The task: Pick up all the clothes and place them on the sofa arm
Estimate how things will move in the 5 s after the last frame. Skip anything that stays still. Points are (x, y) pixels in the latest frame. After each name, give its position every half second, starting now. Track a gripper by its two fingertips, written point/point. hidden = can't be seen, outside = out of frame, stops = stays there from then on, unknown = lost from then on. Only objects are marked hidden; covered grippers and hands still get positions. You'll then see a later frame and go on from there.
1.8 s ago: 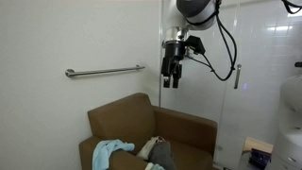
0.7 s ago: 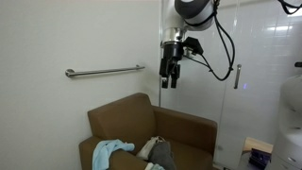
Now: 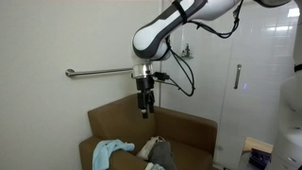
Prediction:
pale green patterned towel: (155, 168) (155, 168) (155, 168) (155, 168) (155, 168) (155, 168) (154, 168) (153, 162) (157, 144) (162, 129) (161, 123)
gripper: (152, 112)/(146, 118) (154, 122)/(149, 127) (156, 135)/(152, 144) (154, 168)/outside outside outside outside (149, 155)/(150, 156) (150, 113)/(150, 113) (157, 94)/(157, 94) (158, 94)/(158, 95)

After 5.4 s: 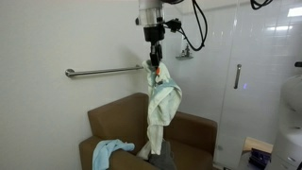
pale green patterned towel: (162, 102) (164, 79) (174, 69) (166, 71) (158, 73) (152, 76) (157, 78) (161, 77) (176, 74) (188, 83) (186, 94)
gripper: (159, 70)/(159, 70) (165, 47)/(165, 47) (170, 45)/(170, 45) (169, 45)/(169, 45) (156, 44)/(156, 44) (153, 48)/(153, 48) (160, 50)/(160, 50) (160, 50)/(160, 50) (182, 47)/(182, 47) (190, 65)/(190, 65) (190, 69)/(190, 69)

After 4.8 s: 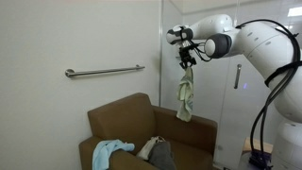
pale green patterned towel: (185, 95) (188, 93) (180, 94) (175, 97) (174, 99) (174, 100) (174, 104) (174, 110) (175, 114) (180, 116) (182, 115)
gripper: (191, 71)/(191, 71) (190, 68)/(190, 68) (179, 70)/(179, 70) (177, 74)/(177, 74) (181, 79)/(181, 79) (179, 79)/(179, 79) (176, 80)/(176, 80) (176, 87)/(175, 87) (181, 90)/(181, 90) (187, 91)/(187, 91) (189, 91)/(189, 91)

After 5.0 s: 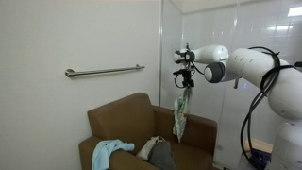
pale green patterned towel: (182, 115) (184, 113) (184, 114) (188, 113) (187, 121) (186, 126) stops
gripper: (189, 91)/(189, 91) (190, 89)/(190, 89) (191, 90)/(191, 90) (198, 90)/(198, 90) (194, 92)/(192, 91) (189, 91)/(186, 91) (195, 89)/(188, 92) (193, 98)/(185, 102) (193, 111)/(186, 118) (194, 109)/(187, 116) (183, 126)/(175, 130)

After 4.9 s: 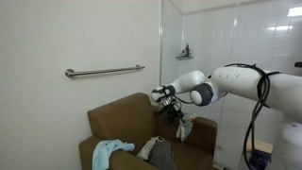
dark grey towel: (162, 156) (162, 156) (161, 158) (160, 159) (160, 159) (160, 159) (162, 159) (167, 152) (173, 144) (171, 142) (158, 128)
gripper: (185, 123)/(177, 127) (174, 147)/(165, 150) (173, 158)/(164, 159) (170, 159)/(164, 159) (167, 158)/(166, 158) (167, 157)/(167, 157) (168, 158)/(167, 158) (173, 143)/(173, 143) (179, 125)/(179, 125) (176, 127)/(176, 127) (162, 112)/(162, 112)

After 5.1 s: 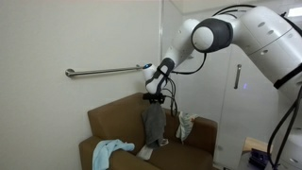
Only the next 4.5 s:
dark grey towel: (154, 124) (164, 106) (166, 104) (166, 100) (171, 101) (176, 103) (176, 109) (176, 115) stops
gripper: (160, 105)/(160, 105) (168, 88)/(168, 88) (170, 88)/(170, 88) (172, 82)/(172, 82) (176, 85)/(176, 85) (183, 88)/(183, 88) (187, 89)/(187, 89) (187, 89)/(184, 88) (187, 88)/(182, 86) (176, 94)/(169, 93)

